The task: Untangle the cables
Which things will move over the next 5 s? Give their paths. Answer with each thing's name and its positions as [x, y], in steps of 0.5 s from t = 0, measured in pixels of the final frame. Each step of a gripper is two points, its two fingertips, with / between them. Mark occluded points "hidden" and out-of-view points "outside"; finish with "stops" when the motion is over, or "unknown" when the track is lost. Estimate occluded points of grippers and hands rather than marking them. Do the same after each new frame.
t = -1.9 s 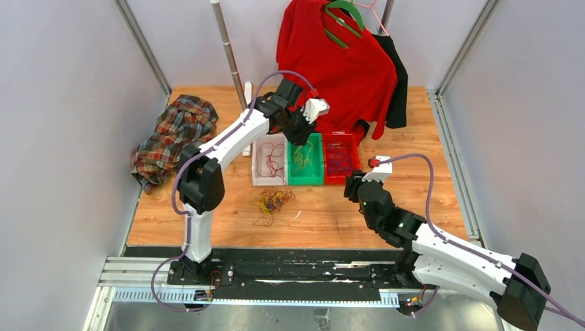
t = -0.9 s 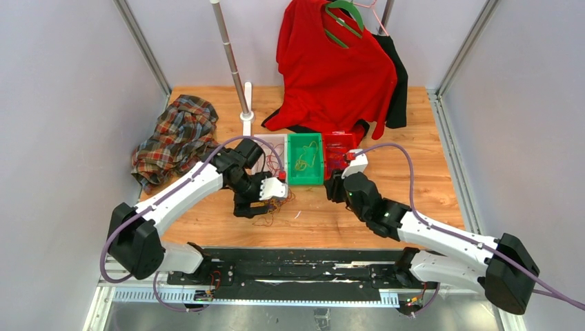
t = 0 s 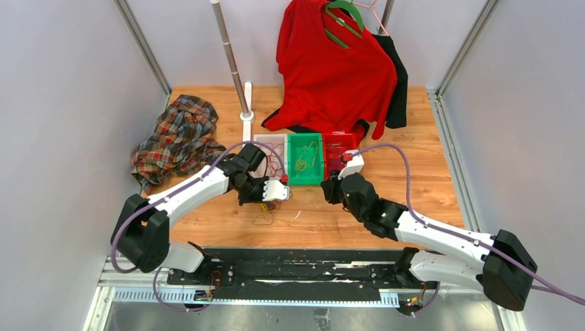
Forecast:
yellow cable: [268, 204] [267, 202] [267, 200] [266, 204] [265, 207] [276, 211] [293, 217] [286, 217] [290, 210] [291, 207] [285, 207]
purple cable: [272, 201] [273, 201] [273, 201] [279, 202] [284, 203] [298, 208] [315, 213] [298, 210] [288, 203] [285, 198] [279, 197]
red cable: [282, 195] [282, 195] [282, 195] [289, 195] [296, 195] stops
robot's left gripper: [257, 202]/[257, 202] [258, 194]/[258, 194] [259, 202]/[259, 202] [250, 204]/[250, 204] [242, 205]/[242, 205] [222, 211]/[222, 211] [225, 201]/[221, 223] [255, 180]/[257, 207] [264, 190]/[266, 208] [271, 187]/[274, 205] [272, 189]/[272, 191]
robot's right gripper: [322, 182]/[325, 182] [289, 189]/[301, 183] [271, 198]/[277, 192] [290, 192]/[290, 192] [306, 199]/[306, 198] [337, 195]/[338, 195] [335, 198]/[336, 198] [301, 195]/[301, 194] [283, 180]/[284, 180] [277, 181]/[278, 181] [274, 174]/[274, 174]

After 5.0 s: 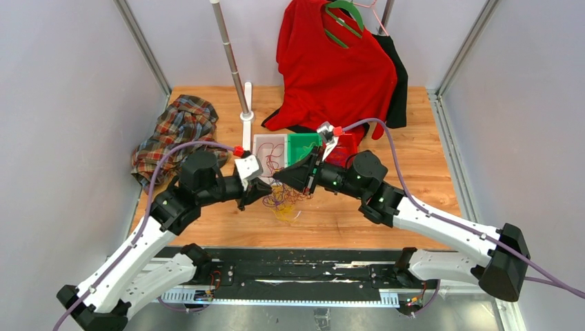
yellow cable: [285, 207] [281, 202] [273, 201] [270, 207] [267, 214] [255, 224] [255, 224] [261, 220] [275, 205] [278, 187] [281, 184]
purple cable: [279, 197] [270, 199] [260, 195] [261, 197] [263, 200] [258, 206] [263, 209] [267, 202] [268, 178] [263, 152] [253, 132]
robot's left gripper: [272, 190]/[272, 191] [262, 193]/[262, 193] [239, 179]/[239, 179] [250, 179]/[250, 179] [252, 184]/[252, 184] [252, 188]/[252, 188] [254, 185]/[254, 185] [258, 173]/[258, 173] [261, 143]/[261, 143] [243, 109]/[243, 109] [224, 74]/[224, 74]
robot's right gripper: [273, 174]/[274, 174] [299, 169]/[299, 169] [329, 183]/[329, 183] [306, 181]/[319, 172] [267, 190]/[278, 174] [255, 178]/[269, 165] [246, 181]/[258, 168] [244, 187]/[255, 177] [254, 192]/[263, 186] [269, 204]/[278, 198] [278, 208]/[282, 206]

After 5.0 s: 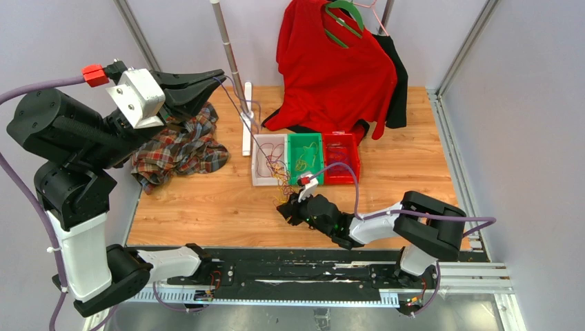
yellow cable: [282, 183] [271, 196] [261, 209] [251, 222] [251, 219] [255, 214] [262, 209] [259, 214] stops
purple cable: [253, 131] [250, 150] [247, 169] [244, 188] [245, 188] [243, 193] [240, 208] [240, 216] [247, 214] stops
robot's left gripper: [223, 73]/[223, 73] [239, 127]/[239, 127] [237, 144]/[237, 144] [239, 148]/[239, 148] [240, 149]/[240, 149] [238, 154]/[238, 154] [232, 190]/[239, 210] [250, 186]/[254, 198] [251, 197]/[251, 197] stops
robot's right gripper: [278, 207]/[280, 206] [275, 195]/[287, 187] [264, 204]/[274, 193] [262, 210]/[271, 197] [261, 214]/[269, 200] [258, 200]/[258, 199] [268, 197]/[268, 197] [256, 200]/[256, 199] [262, 198]/[265, 192] [258, 197]/[261, 192] [275, 183]/[276, 183]

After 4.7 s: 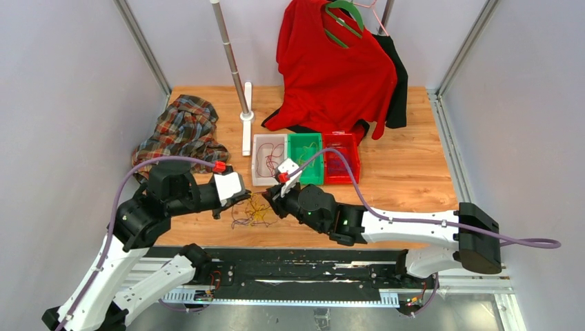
yellow cable: [257, 211] [253, 216] [250, 220] [256, 210] [256, 205] [263, 189] [271, 205] [257, 208] [220, 189] [218, 192] [221, 197]
purple cable: [245, 214] [246, 216] [248, 218] [249, 210] [244, 210] [251, 212] [247, 215] [230, 213] [211, 217] [207, 211] [207, 210]
robot's left gripper: [252, 195]/[252, 195] [251, 197]/[251, 197] [247, 200]/[247, 200] [249, 192]/[249, 192] [250, 189]/[250, 189] [253, 186]/[253, 186] [248, 189]/[248, 189] [228, 187]/[228, 187] [217, 184]/[217, 184] [214, 187]/[214, 187] [218, 190]/[218, 190]
robot's right gripper: [263, 192]/[266, 189] [281, 180]/[281, 179] [282, 181]/[292, 174] [271, 195]/[286, 179] [247, 196]/[258, 183] [267, 187]/[268, 187] [293, 188]/[293, 188] [321, 179]/[322, 179] [317, 185]/[328, 179] [297, 202]/[308, 195] [295, 193]/[295, 193]

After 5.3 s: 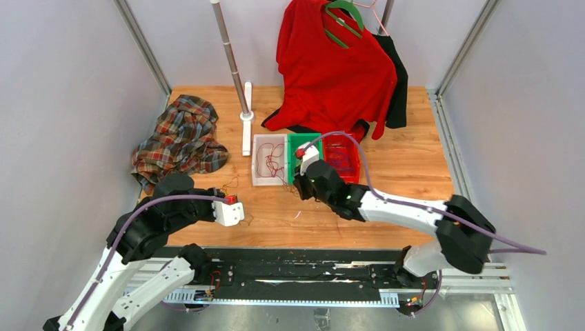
yellow cable: [224, 199] [228, 203] [239, 213] [245, 217] [249, 220] [252, 220] [259, 205] [259, 204] [266, 210] [269, 203] [264, 193]
purple cable: [207, 210] [207, 210] [221, 215] [230, 217] [238, 217] [242, 221] [251, 224] [254, 224] [256, 226] [264, 232] [271, 226]
red cable: [290, 185] [278, 169] [272, 169] stops
robot's left gripper: [219, 192]/[219, 192] [221, 194]/[221, 194] [226, 198]/[226, 198] [232, 203]/[232, 203] [237, 202]/[237, 202] [239, 203]/[239, 203] [235, 192]/[237, 209] [247, 192]/[248, 199] [256, 191]/[257, 199] [261, 203]/[261, 203] [252, 192]/[252, 192]
robot's right gripper: [294, 182]/[295, 181] [282, 157]/[282, 157] [263, 150]/[270, 145] [267, 160]/[281, 147] [248, 209]/[255, 187] [241, 198]/[242, 197] [250, 191]/[251, 191] [252, 189]/[252, 188] [249, 187]/[249, 186] [254, 178]/[254, 177] [289, 164]/[290, 162]

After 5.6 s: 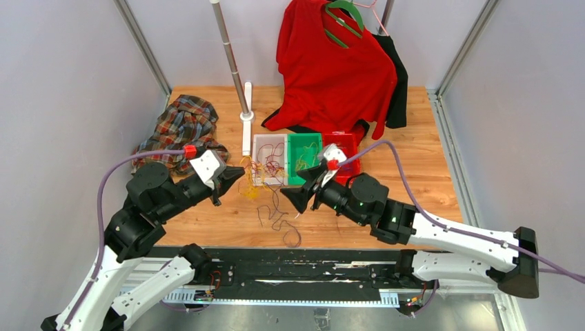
yellow cable: [252, 179] [249, 179] [246, 176] [246, 173] [276, 170] [180, 171] [191, 176] [239, 188] [232, 189] stops
purple cable: [279, 217] [269, 195] [270, 187] [273, 180] [297, 184] [231, 194] [228, 200] [270, 213] [240, 225] stops
robot's left gripper: [246, 170]/[246, 170] [244, 168]/[244, 168] [241, 165]/[241, 165] [234, 158]/[234, 158] [220, 150]/[220, 150] [177, 138]/[177, 138] [177, 148]/[177, 148] [200, 157]/[200, 157] [213, 158]/[213, 158] stops
robot's right gripper: [281, 188]/[295, 172] [263, 198]/[277, 181] [270, 192]/[274, 188] [287, 189]/[287, 189] [328, 173]/[328, 173] [368, 164]/[368, 164] [346, 161]/[352, 159] [284, 191]/[294, 181] [258, 222]/[264, 208] [251, 220]/[256, 206] [241, 230]/[244, 215]

